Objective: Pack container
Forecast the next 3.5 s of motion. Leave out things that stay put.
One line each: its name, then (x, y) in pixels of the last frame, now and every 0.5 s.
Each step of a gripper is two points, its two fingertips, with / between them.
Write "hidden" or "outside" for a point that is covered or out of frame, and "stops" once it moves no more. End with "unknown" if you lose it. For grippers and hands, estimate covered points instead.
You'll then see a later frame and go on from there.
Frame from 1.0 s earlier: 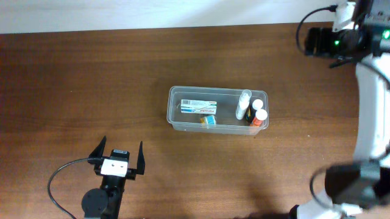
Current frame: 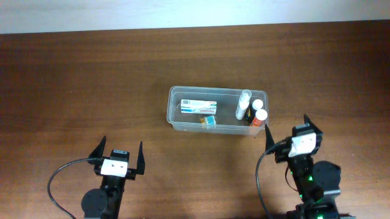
robot's right gripper: (267, 126)/(300, 118) (267, 133)/(300, 125) (267, 136)/(300, 128) stops

